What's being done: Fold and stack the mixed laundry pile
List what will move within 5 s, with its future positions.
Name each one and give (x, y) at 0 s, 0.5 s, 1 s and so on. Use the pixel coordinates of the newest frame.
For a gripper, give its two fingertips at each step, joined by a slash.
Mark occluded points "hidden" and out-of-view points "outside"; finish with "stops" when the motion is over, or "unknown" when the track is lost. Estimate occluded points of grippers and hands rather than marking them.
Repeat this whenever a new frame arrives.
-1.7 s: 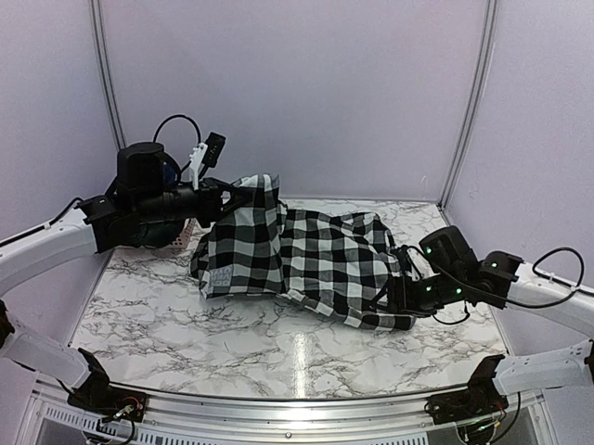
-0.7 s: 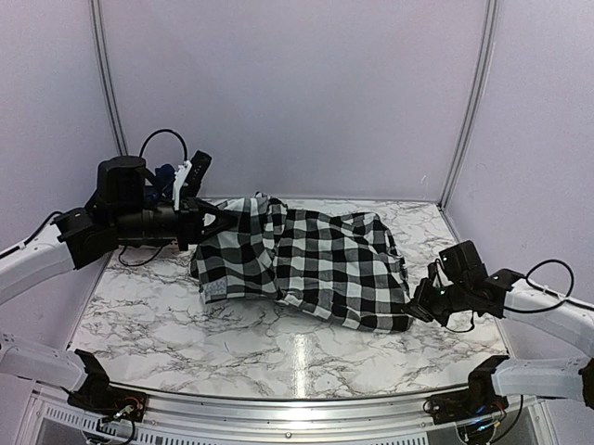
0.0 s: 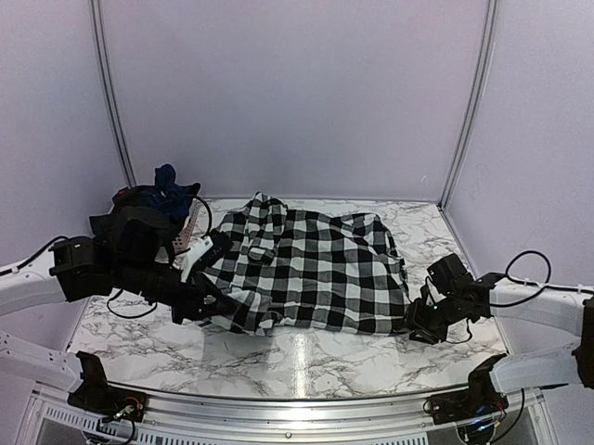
black and white plaid shirt: (306, 271) (295, 257) (279, 196) (290, 246) (295, 264) (295, 258) (296, 256) (297, 257) (298, 258) (300, 259) (302, 266)
robot's left gripper: (235, 309)/(235, 309) (248, 292)/(248, 292) (222, 97)/(222, 97) (231, 260)/(231, 260) (239, 225)/(239, 225) (257, 178)/(258, 179) (270, 179)/(271, 181) (275, 184)/(278, 187) (312, 237)/(326, 264) (211, 230)/(241, 236) (203, 285)/(229, 280)
robot's right gripper: (397, 328)/(411, 336) (412, 279)/(412, 279) (400, 154)/(400, 154) (415, 283)/(415, 283) (402, 283)/(402, 283) (397, 264)/(397, 264) (402, 261)/(402, 261) (398, 271)/(398, 271) (396, 267)/(396, 267) (396, 273)/(396, 273) (398, 293)/(398, 293)

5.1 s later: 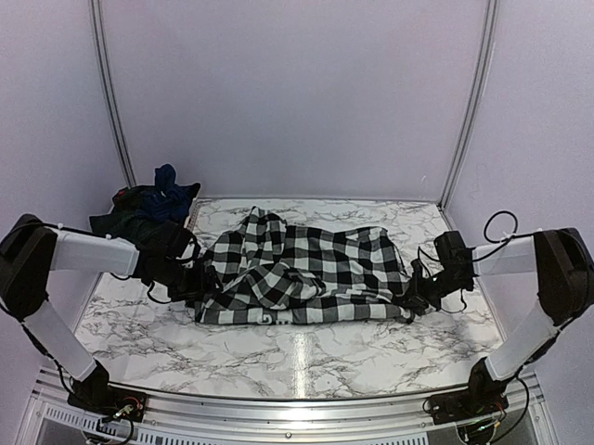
black and white plaid shirt: (302, 274) (293, 299) (293, 299) (304, 297) (311, 296) (311, 296) (311, 296) (311, 296) (311, 296) (311, 294) (311, 291)
robot's left gripper: (197, 295)/(223, 289) (175, 257)/(206, 255) (202, 237)/(232, 238) (204, 255)/(229, 258) (202, 264)/(219, 266) (206, 227)/(233, 232) (277, 303)/(302, 316) (300, 303)/(323, 311) (307, 300)/(312, 301) (300, 277)/(300, 277) (293, 219)/(293, 219)
robot's right gripper: (398, 305)/(398, 305) (399, 254)/(415, 263) (379, 233)/(390, 238) (378, 251)/(378, 251) (399, 248)/(402, 250) (401, 216)/(416, 222) (399, 291)/(414, 295) (405, 310)/(422, 316) (401, 317)/(416, 325) (410, 302)/(410, 302) (418, 303)/(418, 303)

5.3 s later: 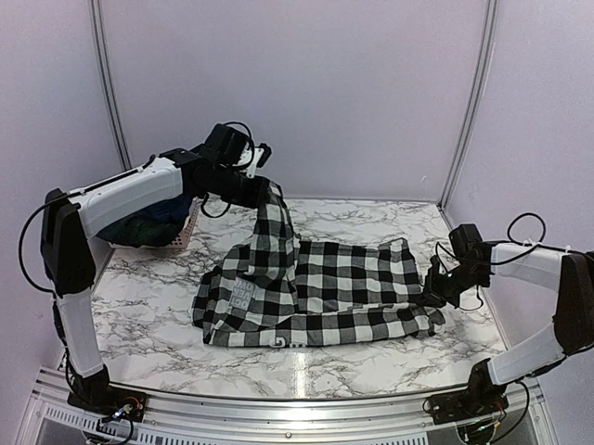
black and white plaid shirt: (311, 288) (309, 282) (310, 282) (312, 288) (313, 289) (313, 289) (313, 289) (305, 308) (303, 314) stops
robot's left gripper: (268, 199)/(268, 199) (252, 170)/(252, 170) (248, 179)/(248, 179) (296, 230)/(296, 230) (356, 274)/(356, 274) (347, 267)/(378, 289) (251, 276)/(282, 284) (220, 322)/(242, 329) (231, 262)/(250, 260) (242, 287)/(256, 286) (257, 285)/(257, 285)
robot's right gripper: (417, 301)/(417, 301) (420, 295)/(420, 295) (413, 294)/(414, 294) (407, 266)/(425, 280) (416, 256)/(436, 272) (411, 257)/(427, 274) (378, 269)/(393, 278) (366, 318)/(381, 322) (363, 283)/(379, 288) (329, 310)/(342, 311) (313, 340)/(324, 339)

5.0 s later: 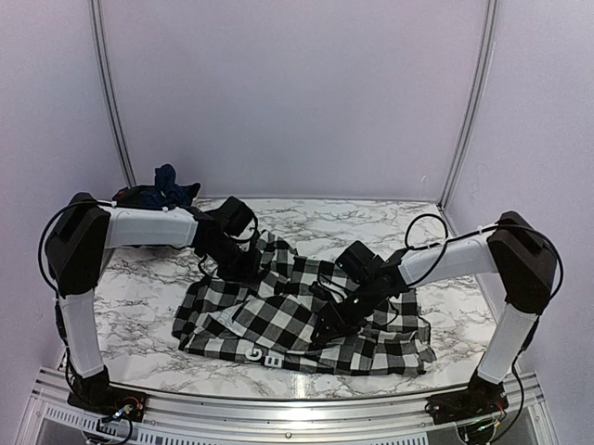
black and white plaid shirt: (303, 314) (301, 311) (299, 307) (299, 311) (299, 311) (293, 311) (288, 311) stops
robot's left gripper: (258, 281)/(258, 281) (268, 173)/(268, 173) (263, 159)/(274, 153) (216, 202)/(243, 192) (231, 237)/(254, 233) (208, 267)/(217, 266) (201, 250)/(221, 249) (226, 243)/(246, 238) (241, 230)/(245, 229) (240, 221)/(240, 221) (239, 215)/(239, 215)
robot's right gripper: (312, 341)/(324, 340) (311, 342)/(321, 341) (309, 335)/(325, 333) (389, 246)/(408, 251) (390, 280)/(406, 281) (390, 275)/(402, 275) (383, 263)/(398, 264) (376, 260)/(390, 262) (377, 256)/(377, 256) (381, 235)/(381, 235) (372, 252)/(383, 253)

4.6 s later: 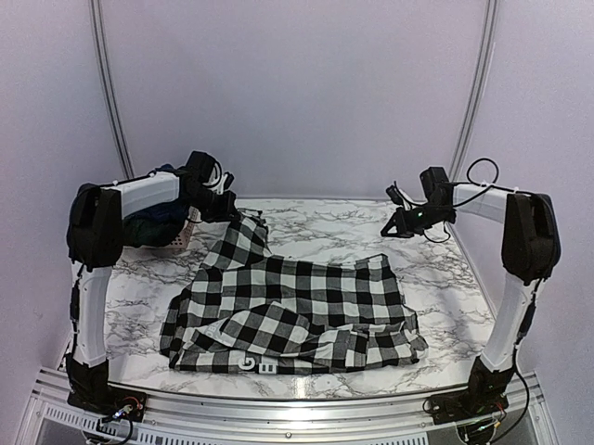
black and white plaid shirt: (288, 308) (288, 308) (288, 308) (288, 304) (291, 311) (294, 319) (296, 324) (296, 324) (292, 321) (283, 312) (284, 313)
robot's left gripper: (238, 218)/(238, 218) (239, 215)/(239, 215) (240, 214)/(240, 214) (234, 211)/(234, 211) (224, 260)/(224, 260) (218, 312)/(218, 312) (208, 273)/(234, 282) (225, 248)/(247, 248) (231, 264)/(238, 264) (234, 211)/(234, 211) (252, 226)/(253, 226)
robot's right gripper: (381, 234)/(383, 235) (370, 253)/(380, 254) (375, 255)/(375, 255) (382, 241)/(382, 241) (386, 265)/(386, 265) (395, 291)/(395, 291) (391, 265)/(404, 267) (364, 277)/(376, 279) (350, 296)/(361, 298) (347, 276)/(359, 279) (330, 232)/(343, 216)

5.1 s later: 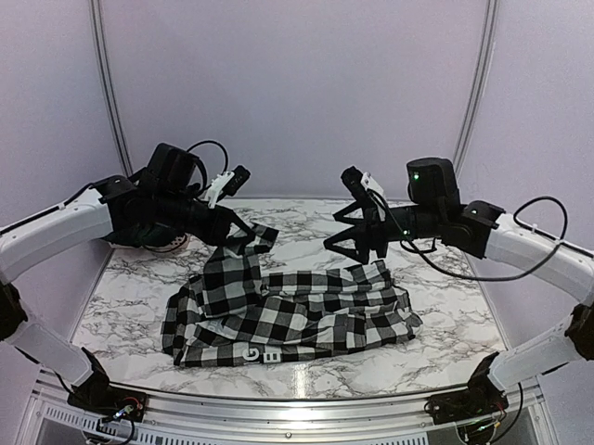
black and white plaid shirt: (284, 313) (285, 315) (285, 317) (285, 317) (285, 317) (286, 316) (286, 316) (286, 316) (290, 316) (298, 316) (304, 315)
robot's left gripper: (254, 236)/(254, 236) (274, 261)/(274, 261) (281, 272)/(281, 272) (254, 252)/(273, 257) (213, 271)/(244, 274) (205, 292)/(237, 295) (189, 271)/(222, 268) (190, 278)/(222, 275) (210, 309)/(245, 311) (209, 323)/(244, 327) (240, 242)/(270, 246)
robot's right gripper: (325, 244)/(336, 219) (293, 296)/(297, 255) (290, 289)/(292, 262) (277, 291)/(277, 291) (280, 328)/(280, 328) (295, 280)/(295, 280) (336, 272)/(336, 272) (363, 294)/(363, 294) (360, 244)/(372, 246) (345, 286)/(353, 286) (345, 338)/(353, 338)

